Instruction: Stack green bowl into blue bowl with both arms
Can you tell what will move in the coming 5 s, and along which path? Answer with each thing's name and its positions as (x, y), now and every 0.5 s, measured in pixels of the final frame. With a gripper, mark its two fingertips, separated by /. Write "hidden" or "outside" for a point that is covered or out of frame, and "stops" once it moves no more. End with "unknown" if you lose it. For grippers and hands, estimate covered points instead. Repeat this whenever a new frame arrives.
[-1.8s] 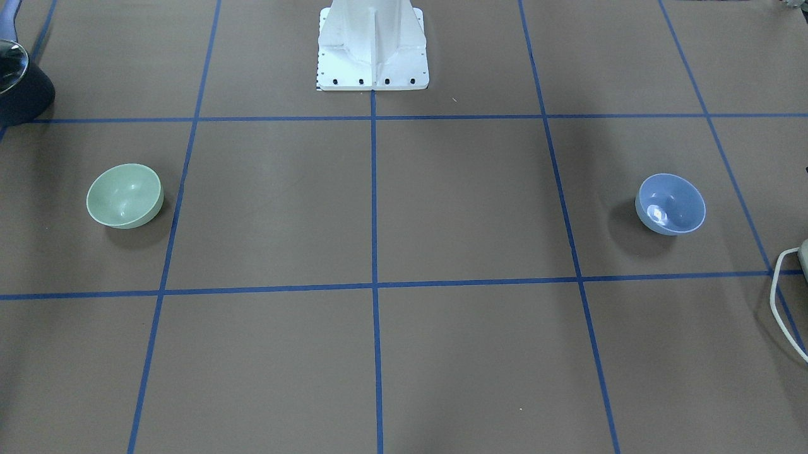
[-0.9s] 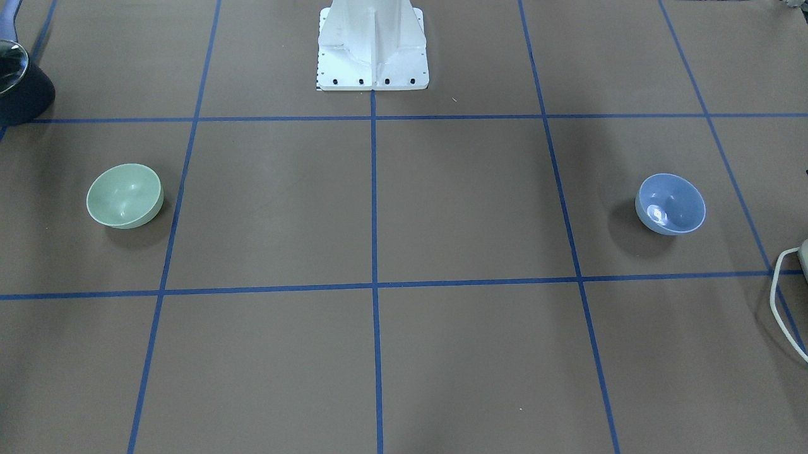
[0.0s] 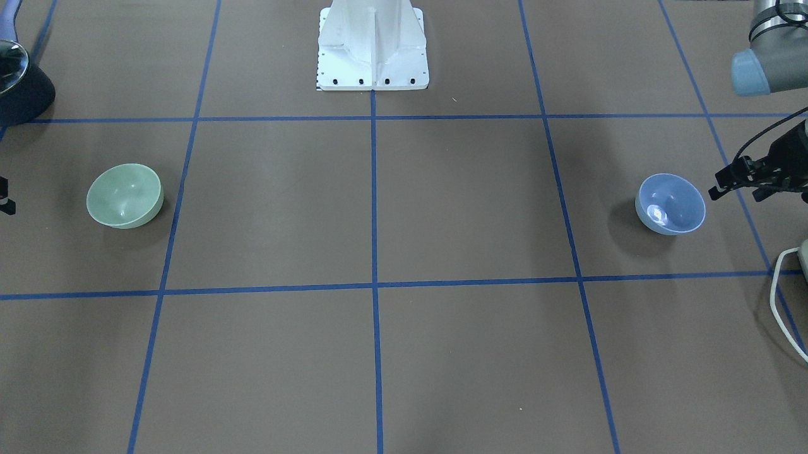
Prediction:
blue bowl: (670, 204) (670, 204) (670, 204) (670, 204) (670, 205) (666, 206) (663, 208) (654, 215) (596, 220) (535, 225) (476, 225)
robot's left gripper: (754, 199)/(713, 197) (741, 205)/(702, 203) (730, 208)/(693, 205) (716, 207)/(683, 205) (702, 207)/(681, 205) (698, 208)/(684, 207) (690, 210)/(685, 210) (681, 215)/(679, 215) (652, 225)/(651, 225) (570, 228)/(568, 229) (498, 216)/(496, 217)
robot's right gripper: (11, 211)/outside (48, 207)/outside (65, 204)/(11, 224) (72, 203)/(18, 223) (74, 203)/(20, 223) (76, 203)/(23, 223) (78, 204)/(25, 224) (79, 204)/(26, 224) (79, 204)/(26, 224) (78, 206)/(28, 225) (79, 210)/(31, 231)

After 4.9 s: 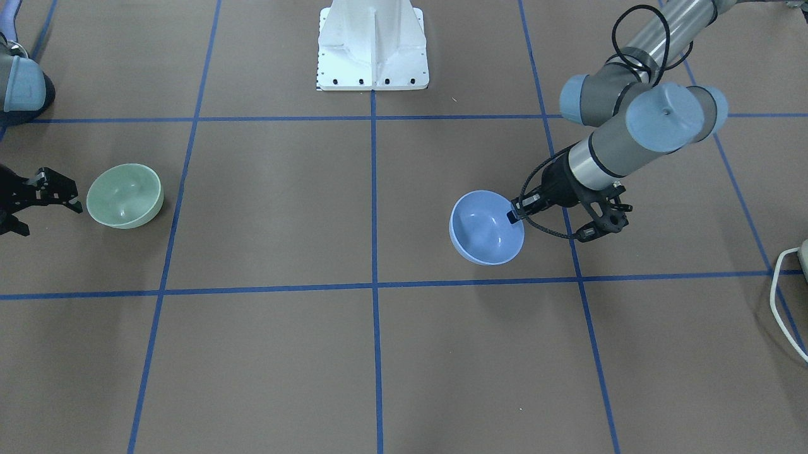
blue bowl: (487, 228) (435, 214) (397, 205) (382, 202) stops
robot's left gripper: (512, 219)/(510, 219) (458, 205)/(456, 205) (424, 196)/(422, 196) (412, 194)/(411, 194) (407, 193)/(405, 193) (413, 192)/(394, 195) (435, 193)/(393, 197) (468, 206)/(424, 211) (478, 211)/(433, 215) stops
robot's right gripper: (79, 210)/(30, 231) (82, 208)/(34, 229) (87, 205)/(40, 226) (90, 204)/(44, 225) (97, 202)/(51, 225) (101, 202)/(55, 224) (102, 202)/(61, 221) (112, 195)/(77, 213) (108, 204)/(86, 216) (106, 207)/(95, 214) (102, 210)/(96, 213)

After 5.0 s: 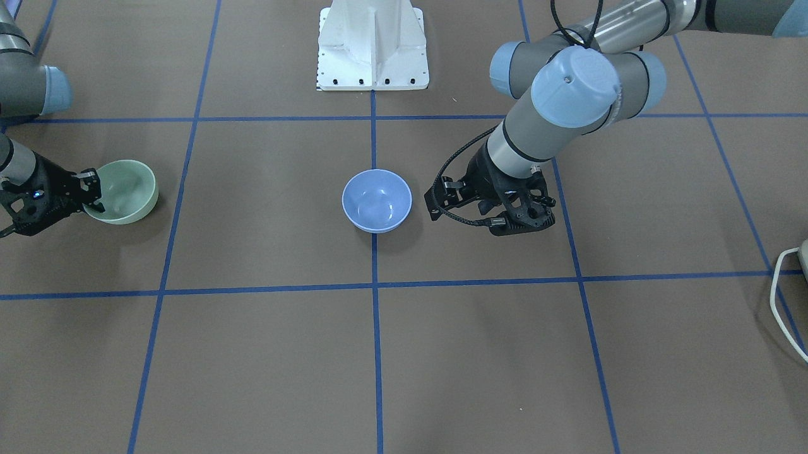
green bowl: (120, 192) (124, 195) (128, 199) (150, 202) (218, 203) (286, 202) (355, 200) (378, 194) stops
robot's left gripper: (478, 211)/(433, 215) (479, 211)/(434, 215) (484, 213)/(439, 217) (545, 219)/(500, 219) (610, 226)/(564, 222) (653, 227)/(607, 220) (669, 226)/(622, 218) stops
robot's right gripper: (102, 210)/(97, 213) (103, 213)/(100, 214) (103, 216)/(100, 217) (117, 224)/(115, 226) (183, 225)/(180, 226) (273, 218)/(270, 219) (331, 210)/(328, 211) (357, 201)/(354, 202) (359, 197)/(356, 198) (354, 200)/(351, 201) (352, 201)/(350, 202)

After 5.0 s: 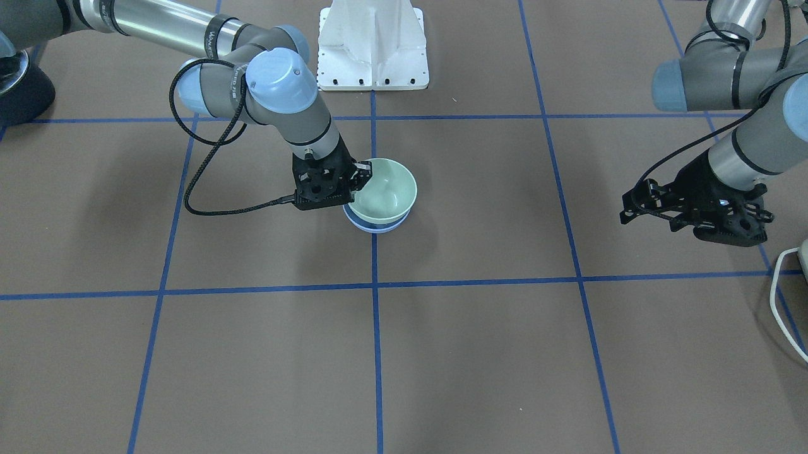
robot's left gripper: (669, 227)/(623, 219) (669, 227)/(623, 220) (668, 227)/(623, 219) (668, 227)/(623, 219) (669, 227)/(623, 220) (684, 231)/(637, 223) (772, 242)/(720, 231) outside/(770, 215) outside/(789, 201) outside outside
robot's right gripper: (352, 201)/(350, 202) (352, 200)/(350, 201) (352, 200)/(348, 201) (362, 197)/(336, 202) (367, 195)/(322, 207) (332, 211)/(287, 227) (225, 235)/(176, 245) (141, 220)/(88, 223) (34, 199)/outside outside outside

